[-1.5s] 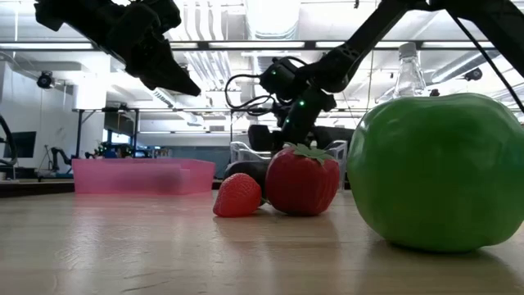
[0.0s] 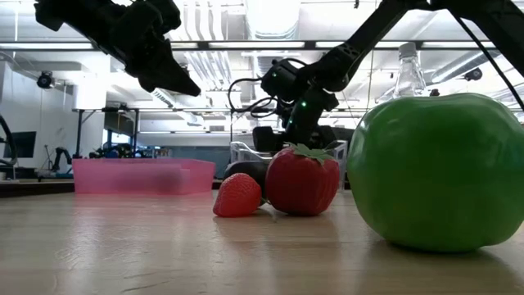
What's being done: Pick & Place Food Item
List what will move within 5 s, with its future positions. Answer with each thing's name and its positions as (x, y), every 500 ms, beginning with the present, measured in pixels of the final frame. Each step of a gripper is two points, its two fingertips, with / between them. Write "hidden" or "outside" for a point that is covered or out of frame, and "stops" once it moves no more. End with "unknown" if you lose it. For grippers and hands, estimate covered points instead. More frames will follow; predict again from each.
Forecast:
robot's left gripper: (199, 92)/(199, 92) (199, 92)/(199, 92) (199, 92)/(199, 92) (199, 92)/(199, 92) (200, 85)/(200, 85) (155, 34)/(154, 33) (30, 13)/(29, 13) outside outside outside outside
robot's right gripper: (277, 159)/(296, 158) (275, 151)/(296, 150) (273, 117)/(292, 117) (268, 85)/(283, 86) (290, 71)/(303, 75) (299, 61)/(310, 67) (295, 52)/(299, 63) (293, 48)/(297, 59) stops

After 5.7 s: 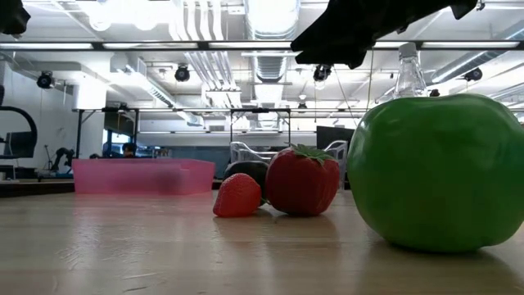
bunch of dark grapes: hidden hidden hidden (110, 90) (117, 112) (125, 134) (133, 153) (141, 162) (146, 175) stops
robot's left gripper: outside outside outside (129, 40)/(129, 40) (157, 56)/(157, 56) (147, 81)/(147, 81) (136, 118)/(136, 118) (144, 119)/(149, 121) (141, 117)/(153, 122) (184, 117)/(190, 116) (201, 80)/(199, 74)
robot's right gripper: (293, 48)/(297, 59) (293, 48)/(297, 59) (293, 48)/(297, 59) (293, 48)/(297, 59) (293, 49)/(297, 60) (293, 50)/(298, 61) (294, 50)/(298, 61) (294, 50)/(298, 61) (294, 50)/(298, 61) (294, 50)/(298, 61) (314, 84)/(313, 90)

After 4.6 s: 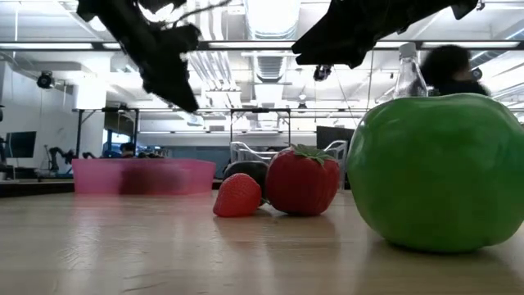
dark plum: (246, 183) (246, 183) (246, 183) (241, 183) (235, 183) (224, 183) (196, 183) (185, 183) stops
red strawberry: (238, 196) (238, 196) (238, 196) (238, 196) (238, 196) (236, 196) (222, 196) (215, 196) stops
red tomato with green leaves: (302, 180) (302, 180) (302, 180) (302, 180) (302, 180) (299, 180) (282, 180) (274, 180) stops
robot's left gripper: (192, 111)/(196, 109) (200, 74)/(197, 67) (197, 69)/(193, 61) (196, 70)/(192, 62) (196, 70)/(192, 62) (196, 70)/(192, 63) (195, 70)/(192, 63) (193, 73)/(189, 66) (191, 76)/(187, 69) stops
robot's right gripper: (294, 51)/(298, 61) (319, 92)/(317, 98) (300, 149)/(298, 149) (269, 165)/(264, 164) (259, 163)/(256, 162) (261, 174)/(257, 174) (217, 182)/(217, 180) (220, 168)/(219, 167) (282, 116)/(275, 122) (320, 67)/(309, 77) (322, 57)/(311, 68)

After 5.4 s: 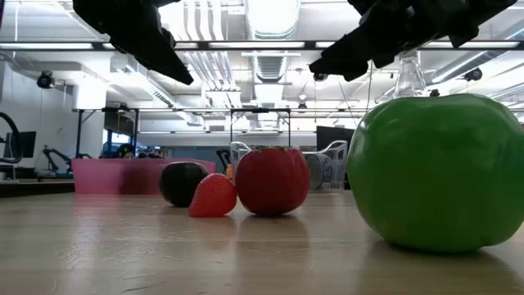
dark plum: (184, 184) (184, 184) (184, 184) (184, 184) (184, 184) (184, 184) (184, 181) (184, 169) (184, 157) (180, 141) (164, 122)
robot's left gripper: (192, 81)/(187, 76) (200, 100)/(192, 100) (200, 113)/(193, 111) (195, 139)/(191, 137) (189, 153)/(190, 152) (192, 167)/(194, 169) (188, 183)/(190, 188) (186, 187)/(187, 190) (186, 188)/(187, 190) (183, 138)/(186, 140) (157, 126)/(174, 128)

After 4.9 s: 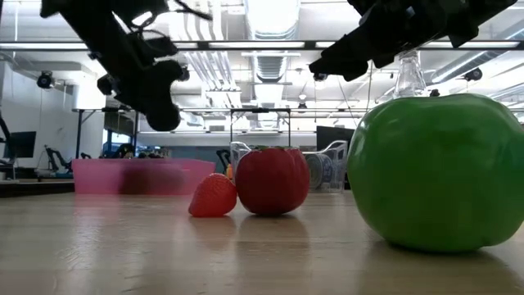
dark plum: (164, 116) (166, 138) (168, 158) (171, 176) (172, 181) stops
robot's left gripper: (160, 118)/(175, 120) (162, 141)/(181, 141) (160, 146)/(187, 147) (179, 138)/(196, 138) (201, 115)/(194, 113) (229, 143)/(209, 135) (225, 177)/(190, 176) (228, 195)/(194, 202) (227, 193)/(202, 198) (224, 194)/(207, 197) (224, 193)/(207, 196)

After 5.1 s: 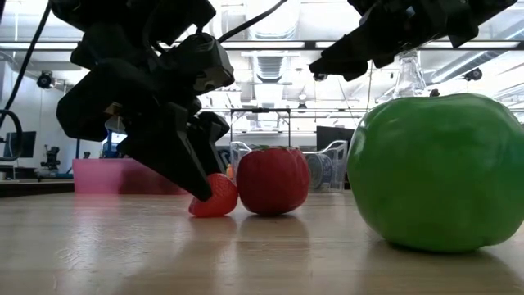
red strawberry: (214, 196) (214, 177) (213, 145) (202, 132) (190, 125) (187, 158) (187, 181) stops
robot's left gripper: (224, 193)/(207, 196) (223, 180)/(206, 181) (217, 144)/(212, 144) (195, 111)/(203, 111) (185, 122)/(197, 123) (183, 141)/(196, 141) (177, 140)/(200, 141) (187, 118)/(208, 117) (203, 101)/(205, 99) (205, 99)/(201, 92) (215, 95)/(208, 84)
robot's right gripper: (322, 57)/(311, 68) (322, 57)/(311, 68) (322, 57)/(311, 68) (322, 57)/(311, 68) (322, 57)/(311, 68) (322, 57)/(311, 68) (322, 57)/(311, 68) (322, 57)/(311, 68) (322, 57)/(311, 68) (312, 67)/(309, 75) (311, 70)/(310, 77)

